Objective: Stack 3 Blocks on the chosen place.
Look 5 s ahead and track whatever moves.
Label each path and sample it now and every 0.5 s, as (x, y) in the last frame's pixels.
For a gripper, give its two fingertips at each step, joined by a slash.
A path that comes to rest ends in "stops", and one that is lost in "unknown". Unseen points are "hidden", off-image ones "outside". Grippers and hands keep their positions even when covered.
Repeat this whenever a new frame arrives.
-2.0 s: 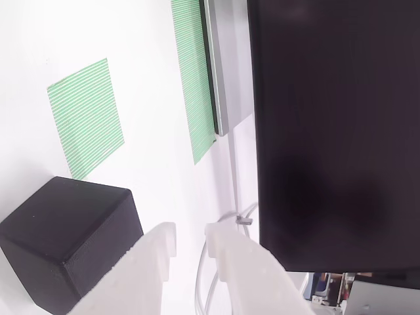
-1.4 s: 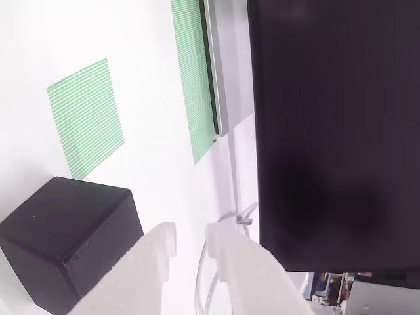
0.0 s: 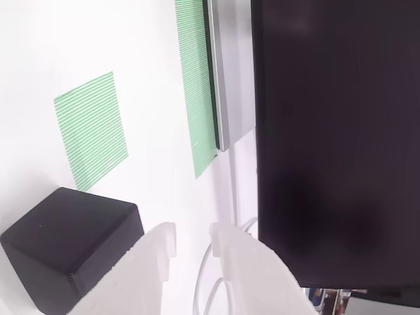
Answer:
black cube with rounded edges: (73, 253) (91, 120) (237, 138) (293, 159) (282, 180) (270, 201) (259, 222) (259, 222) (259, 222) (259, 222) (289, 233)
black cube with a seam: hidden (47, 287) (110, 286) (180, 312) hidden hidden hidden hidden hidden hidden hidden
white gripper: (171, 224)/(215, 224) (171, 223)/(228, 221) (171, 222)/(300, 217) (171, 222)/(415, 232) (170, 222)/(394, 229) (170, 222)/(373, 225) (170, 222)/(351, 221) (170, 222)/(351, 221) (170, 222)/(351, 221) (171, 222)/(352, 221) (171, 223)/(398, 229)

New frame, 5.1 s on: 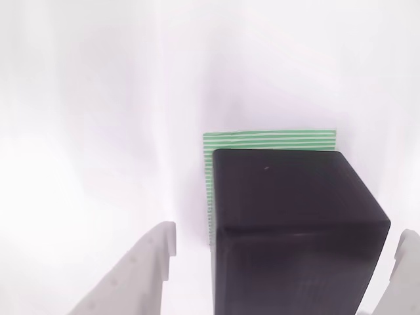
black cube with rounded edges: (295, 235) (343, 193) (392, 136) hidden hidden hidden hidden hidden hidden hidden (240, 139)
black cube with a seam: hidden hidden (154, 252) (265, 178) (290, 184) (268, 210) (260, 215) (258, 213) (257, 214) (257, 217) (257, 221)
black cube with rounded edges: hidden hidden hidden (32, 68) (27, 40) (8, 50) (6, 55) (7, 57) (8, 58) hidden hidden
white gripper: (171, 223)/(408, 230) (171, 223)/(408, 230) (171, 223)/(408, 230) (171, 223)/(408, 230) (171, 223)/(408, 230) (171, 223)/(376, 225) (170, 223)/(354, 221) (170, 223)/(352, 221) stops

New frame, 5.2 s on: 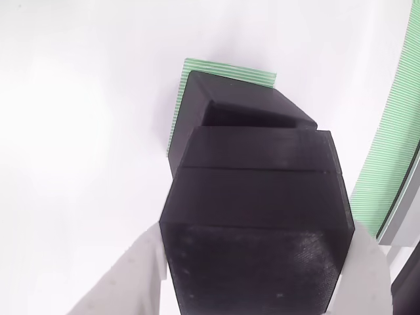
black cube with rounded edges: (240, 139) (232, 149) (233, 120) (349, 43) hidden hidden hidden hidden hidden hidden hidden
black cube with a seam: (257, 222) (275, 202) (285, 153) hidden hidden hidden hidden hidden hidden (341, 3) (330, 7)
black cube with rounded edges: hidden hidden hidden (3, 139) (112, 146) (253, 158) (287, 175) (265, 198) (257, 207) stops
white gripper: (170, 222)/(351, 221) (170, 222)/(373, 224) (171, 222)/(380, 224) (171, 223)/(381, 225) (171, 223)/(381, 224) (171, 223)/(381, 224) (170, 223)/(373, 224) (169, 223)/(355, 222) (169, 222)/(347, 221) stops

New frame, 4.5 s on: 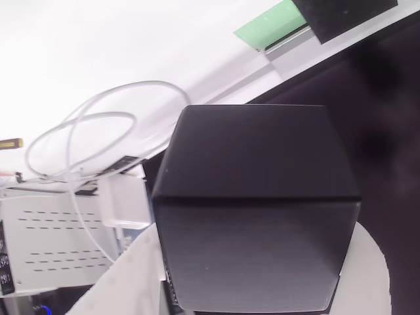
black cube with a seam: (341, 3) (330, 7) (268, 9) (295, 25) (302, 20) (308, 20) (306, 36) (295, 47) (284, 54) (303, 45) (330, 20)
black cube with rounded edges: (257, 207) (257, 207) (257, 207) (257, 208) (257, 208) (257, 208) (257, 208) (257, 208) (257, 208) (286, 204) (319, 178)
white gripper: (169, 222)/(347, 221) (169, 222)/(347, 221) (169, 222)/(347, 221) (169, 222)/(347, 221) (169, 222)/(347, 221) (169, 222)/(347, 221) (169, 222)/(347, 221) (169, 222)/(347, 221) (169, 222)/(348, 221) (170, 224)/(396, 229) (170, 224)/(410, 232)

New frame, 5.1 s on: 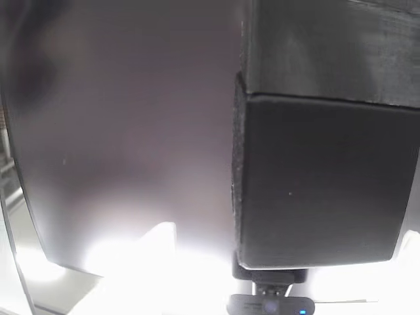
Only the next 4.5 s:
black cube with rounded edges: hidden hidden (47, 70) (72, 115) (113, 139) (121, 143) stops
black cube with a seam: (336, 14) (234, 58) (133, 102) (163, 124) (211, 134) (219, 136) stops
black cube with rounded edges: (325, 172) (271, 169) (217, 167) (265, 161) (326, 154) (336, 152) stops
white gripper: (171, 224)/(410, 232) (171, 223)/(312, 228) (171, 223)/(213, 224) (171, 223)/(207, 224) (171, 224)/(209, 224) (170, 224)/(213, 224) stops

